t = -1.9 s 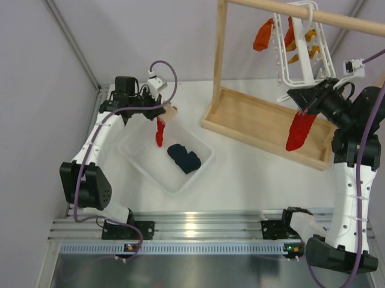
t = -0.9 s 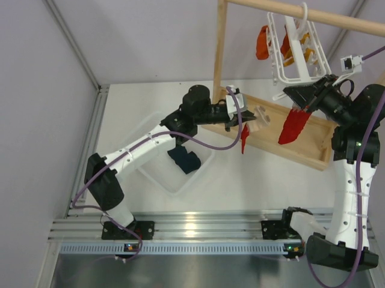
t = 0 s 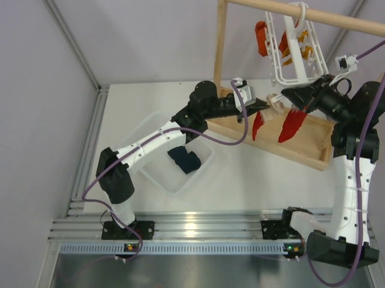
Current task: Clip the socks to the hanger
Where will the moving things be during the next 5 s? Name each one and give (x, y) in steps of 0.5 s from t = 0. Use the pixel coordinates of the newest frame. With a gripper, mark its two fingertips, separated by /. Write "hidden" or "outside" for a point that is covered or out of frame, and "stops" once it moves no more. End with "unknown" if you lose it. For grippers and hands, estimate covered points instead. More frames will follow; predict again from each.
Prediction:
red sock with beige cuff: (266, 115) (268, 113) (275, 115) (288, 120) (303, 113) (317, 106) (307, 110) (311, 106) (303, 112) (306, 109) (306, 115)
white clip hanger: (295, 48) (294, 48) (292, 48) (291, 47) (286, 43) (287, 42) (285, 44) (288, 44) (288, 44) (285, 44) (288, 44)
robot's left gripper: (269, 105)/(269, 105) (272, 104)/(272, 104) (276, 101)/(276, 104) (279, 95)/(283, 113) (273, 87)/(281, 104) (283, 80)/(292, 95) (286, 76)/(294, 90) (293, 76)/(303, 89) (297, 73)/(306, 82) (302, 81)/(304, 84) (303, 81)/(305, 85)
robot's right gripper: (283, 90)/(284, 90) (285, 90)/(286, 90) (282, 93)/(293, 89) (298, 85)/(312, 84) (311, 78)/(329, 79) (316, 76)/(346, 76) (304, 96)/(326, 90) (302, 96)/(326, 93) (304, 97)/(328, 95) (302, 89)/(312, 90) (306, 78)/(315, 79)

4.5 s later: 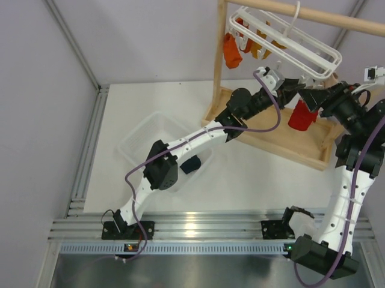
red sock with beige cuff: (306, 109) (306, 116) (303, 110) (297, 114) (297, 112) (303, 112) stops
navy sock: (184, 158) (184, 158) (184, 158) (184, 158) (184, 158) (184, 158) (184, 158) (184, 158) (184, 158) (185, 158) (183, 150)
robot's left gripper: (302, 81)/(304, 84) (303, 81)/(305, 85) (300, 81)/(302, 84) (300, 81)/(302, 84) (296, 81)/(300, 89) (259, 98)/(265, 113) (181, 123)/(189, 131) (164, 144)/(172, 148) (169, 143)/(175, 146) (176, 146)/(177, 146) (177, 136)/(177, 136)
robot's right gripper: (301, 89)/(311, 89) (306, 77)/(316, 79) (300, 76)/(309, 78) (297, 75)/(304, 77) (300, 73)/(301, 73) stops

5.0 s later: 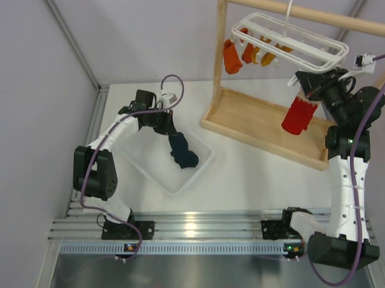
navy sock: (183, 149) (166, 133) (166, 132) (174, 164) (164, 162) (160, 165) (159, 166) (161, 164) (174, 148) (215, 117) (261, 102)
navy sock: (182, 155) (166, 139) (166, 139) (164, 141) (164, 141) (163, 143) (163, 144) (165, 144) stops
robot's left gripper: (177, 134)/(177, 134) (164, 121)/(164, 121) (166, 124)/(166, 124) (168, 157)/(168, 157) (147, 154)/(151, 152) (161, 143)/(166, 151) (172, 163)/(169, 174) (175, 167)/(173, 170) (180, 147)/(180, 147) (232, 106)/(232, 106) (266, 95)/(266, 95)

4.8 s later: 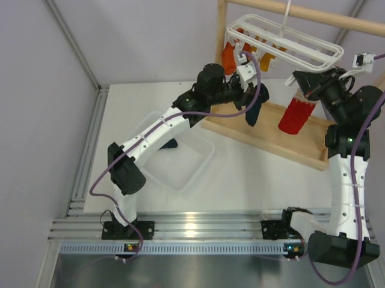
navy sock: (256, 104) (270, 100) (274, 97) (276, 97) (278, 96) (279, 96) (283, 93) stops
robot's left gripper: (261, 95)/(261, 95) (274, 90)/(274, 90) (278, 87)/(278, 87) (281, 87)/(281, 87) (283, 85)/(283, 85) (282, 83)/(286, 89) (261, 88)/(270, 98) (260, 61)/(271, 70) (264, 63)/(274, 72) (272, 64)/(275, 67) (273, 66)/(275, 69)
robot's right gripper: (296, 72)/(297, 72) (295, 72)/(296, 72) (295, 71)/(295, 72) (294, 72)/(295, 72) (293, 72)/(296, 72) (285, 80)/(295, 80) (292, 77)/(304, 78) (291, 78)/(310, 78) (286, 85)/(307, 80) (283, 85)/(297, 82) (273, 75)/(283, 75)

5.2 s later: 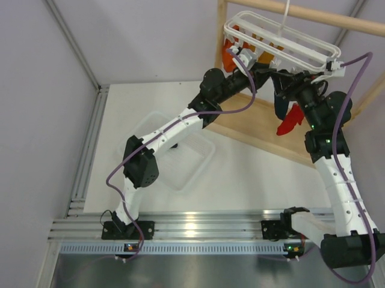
red sock with beige cuff: (296, 112) (299, 110) stops
navy sock: (282, 95) (287, 92) stops
navy sock: (164, 141) (164, 141) (164, 141) (164, 141) (164, 141) (164, 141) (164, 141) (168, 139) (175, 137) (173, 151) (165, 143)
robot's left gripper: (273, 66)/(276, 69) (273, 66)/(276, 69) (273, 67)/(275, 70) (268, 71)/(275, 81) (221, 79)/(230, 89) (157, 115)/(164, 119) (155, 135)/(161, 138) (163, 137)/(163, 137) (174, 133)/(174, 133) (166, 144)/(166, 144) (159, 137)/(159, 137)
robot's right gripper: (273, 72)/(283, 73) (274, 64)/(285, 65) (269, 63)/(279, 64) (275, 61)/(275, 61) stops

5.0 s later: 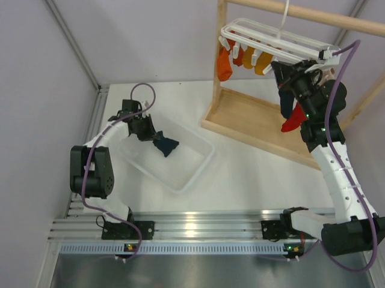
navy sock: (165, 144) (167, 140) (173, 154) (176, 158) (178, 158) (173, 147) (177, 149) (177, 167) (178, 163) (179, 158) (180, 156)
robot's left gripper: (159, 139)/(159, 139) (176, 146)/(177, 147) (174, 143)/(181, 151) (162, 157)/(167, 158) (166, 160)/(169, 161) (167, 145)/(167, 145) (168, 137)/(168, 137) (174, 158)/(174, 158) (179, 146)/(179, 146) (177, 138)/(183, 143) (178, 150)/(188, 150)

